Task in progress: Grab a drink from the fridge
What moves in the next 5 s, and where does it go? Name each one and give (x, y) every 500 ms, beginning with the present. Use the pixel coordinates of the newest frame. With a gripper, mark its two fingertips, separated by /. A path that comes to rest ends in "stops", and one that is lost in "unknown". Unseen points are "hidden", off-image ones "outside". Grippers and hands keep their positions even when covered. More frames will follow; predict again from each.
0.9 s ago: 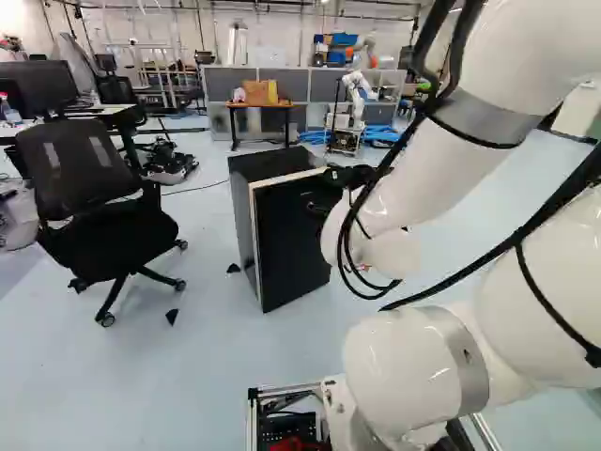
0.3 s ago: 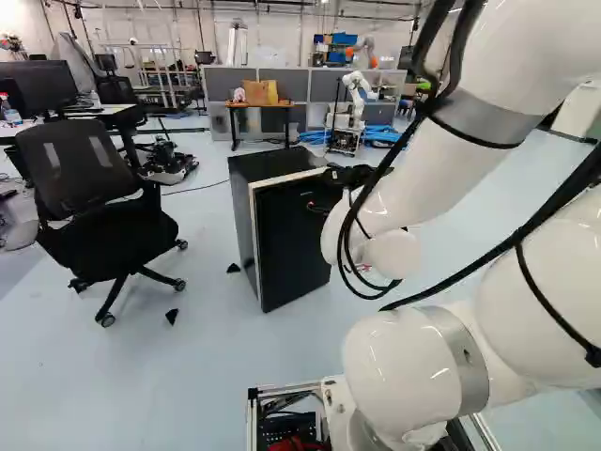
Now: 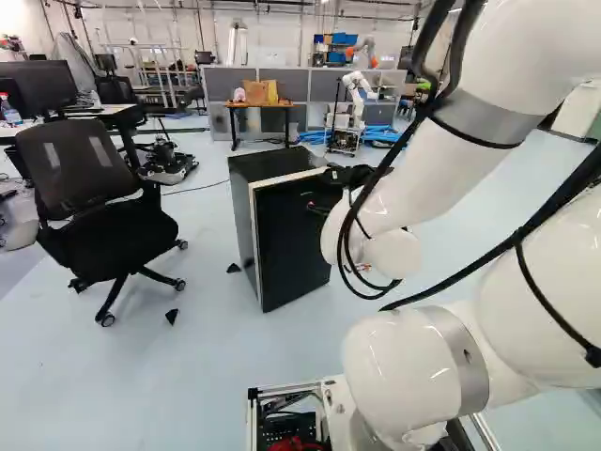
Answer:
black mini fridge door: (295, 238) (290, 240) (298, 241) (320, 241) (339, 241) (346, 241) stops
robot's right gripper: (310, 205)/(351, 204) (310, 205)/(351, 204) (310, 205)/(351, 204) (310, 205)/(351, 204) (310, 205)/(351, 204) (310, 205)/(351, 204) (308, 204)/(349, 204) (306, 194)/(347, 198) (304, 186)/(345, 193) (301, 188)/(342, 196) (300, 191)/(340, 200)

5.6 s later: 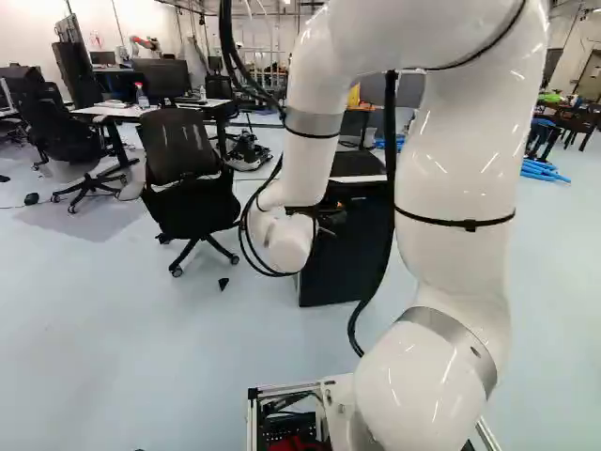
robot's right gripper: (300, 196)/(338, 206) (299, 197)/(335, 207) (298, 198)/(332, 209) (300, 200)/(331, 213) (299, 199)/(329, 212) (300, 195)/(329, 209) (303, 191)/(330, 206) (306, 190)/(333, 205) (309, 190)/(336, 206) (310, 193)/(338, 208) (312, 197)/(342, 211)

